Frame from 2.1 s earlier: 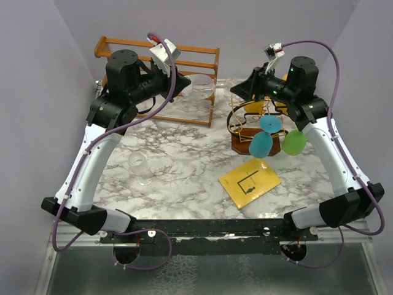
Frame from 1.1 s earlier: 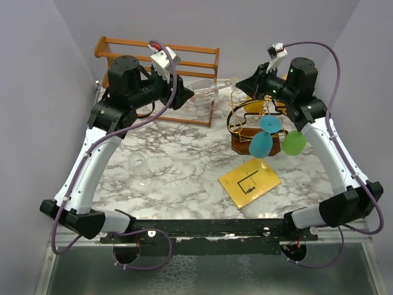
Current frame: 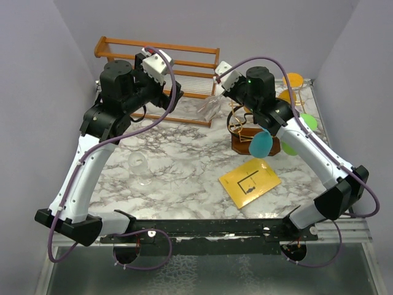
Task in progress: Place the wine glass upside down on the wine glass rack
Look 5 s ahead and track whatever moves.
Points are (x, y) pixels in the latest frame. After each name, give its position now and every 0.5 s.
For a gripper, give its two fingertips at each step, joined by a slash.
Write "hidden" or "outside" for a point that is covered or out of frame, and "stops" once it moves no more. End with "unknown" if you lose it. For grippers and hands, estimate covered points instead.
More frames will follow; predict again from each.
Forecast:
clear wine glass: (212, 104) (216, 102) (220, 101) (222, 101) hidden hidden hidden hidden hidden hidden hidden
robot's left gripper: (161, 74)/(183, 92) (161, 74)/(183, 92) (161, 74)/(183, 92) (161, 74)/(183, 92) (160, 76)/(182, 94) (160, 76)/(182, 94) (160, 76)/(182, 95) (160, 77)/(181, 96) (161, 81)/(182, 99) (161, 82)/(181, 100) (153, 81)/(175, 99)
robot's right gripper: (232, 84)/(233, 83) (234, 81)/(235, 80) (236, 80)/(237, 79) (236, 80)/(237, 79) (234, 75)/(235, 74) (231, 75)/(232, 74) (229, 78)/(230, 77) (228, 81)/(228, 79) (224, 83)/(225, 80) (222, 87)/(225, 80) (216, 92)/(221, 82)

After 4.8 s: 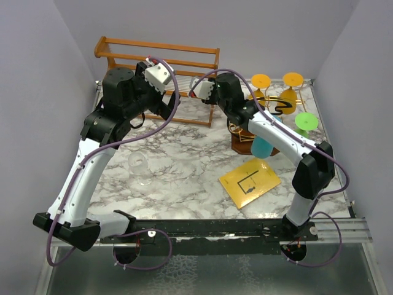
clear wine glass: (140, 168) (140, 168) (140, 168) (140, 168) (141, 167) (150, 158) (168, 134) (185, 104) (194, 87) (199, 87) (201, 88)
robot's left gripper: (159, 82)/(180, 101) (143, 83)/(166, 99) (129, 113)/(149, 127) (128, 149)/(139, 158) (134, 157)/(136, 159) (142, 152)/(143, 153) (157, 127)/(158, 128) (170, 90)/(171, 91) (177, 78)/(178, 79) (181, 81)/(182, 82) (181, 80)/(182, 81)
robot's right gripper: (219, 91)/(222, 82) (212, 94)/(218, 82) (213, 94)/(222, 79) (210, 101)/(219, 86) (211, 105)/(219, 90) (212, 106)/(221, 90) (220, 106)/(231, 91) (212, 109)/(221, 95) (219, 90)/(229, 84) (223, 89)/(227, 87) (223, 91)/(226, 90)

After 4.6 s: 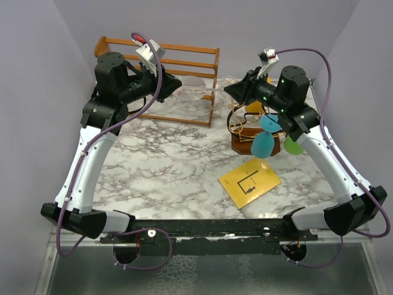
clear wine glass: (200, 88) (201, 88) (202, 89) (206, 96) (204, 121) (206, 135) (214, 134) (219, 133) (223, 134) (227, 135) (230, 138)
robot's left gripper: (181, 80)/(182, 81) (181, 80)/(182, 81) (181, 82)/(184, 85) (163, 78)/(178, 92) (142, 81)/(163, 96) (132, 85)/(155, 98) (133, 85)/(155, 98) (134, 84)/(156, 97) stops
robot's right gripper: (224, 88)/(227, 87) (223, 91)/(225, 90) (228, 88)/(229, 88) (239, 84)/(239, 84) (223, 100)/(224, 99) (221, 110)/(221, 108) (228, 109)/(229, 108) (233, 110)/(233, 109) (237, 110)/(238, 109) (241, 109)/(241, 108) (244, 112)/(244, 111)

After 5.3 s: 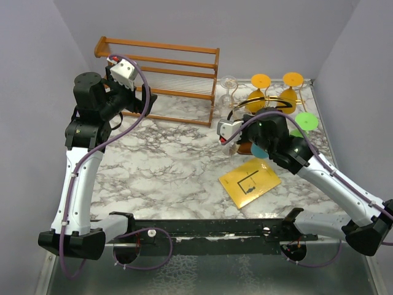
clear wine glass: (232, 140) (233, 144) (230, 148) (227, 146) (228, 143) (230, 141) (230, 141) (230, 140) stops
robot's right gripper: (244, 116)/(244, 115) (242, 124)/(242, 123) (239, 124)/(239, 123) (235, 125)/(236, 124) (234, 125)/(234, 122) (234, 127)/(234, 122) (231, 129)/(231, 124) (228, 131)/(228, 125) (225, 135)/(225, 126) (220, 144)/(220, 125) (237, 109)/(250, 90)

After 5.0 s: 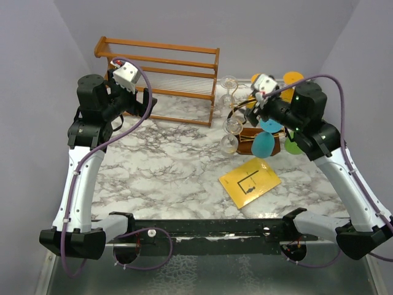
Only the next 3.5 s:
robot's left gripper: (135, 87)/(156, 99) (125, 90)/(150, 100) (116, 88)/(143, 94) (115, 84)/(142, 90) (116, 89)/(142, 96) (115, 90)/(141, 97) (110, 90)/(138, 98) (113, 103)/(139, 110)
robot's right gripper: (238, 108)/(252, 89) (256, 89)/(282, 75) (269, 80)/(298, 73) (268, 86)/(297, 79) (268, 89)/(297, 81) (271, 92)/(300, 83) (274, 97)/(303, 88) (275, 101)/(304, 92)

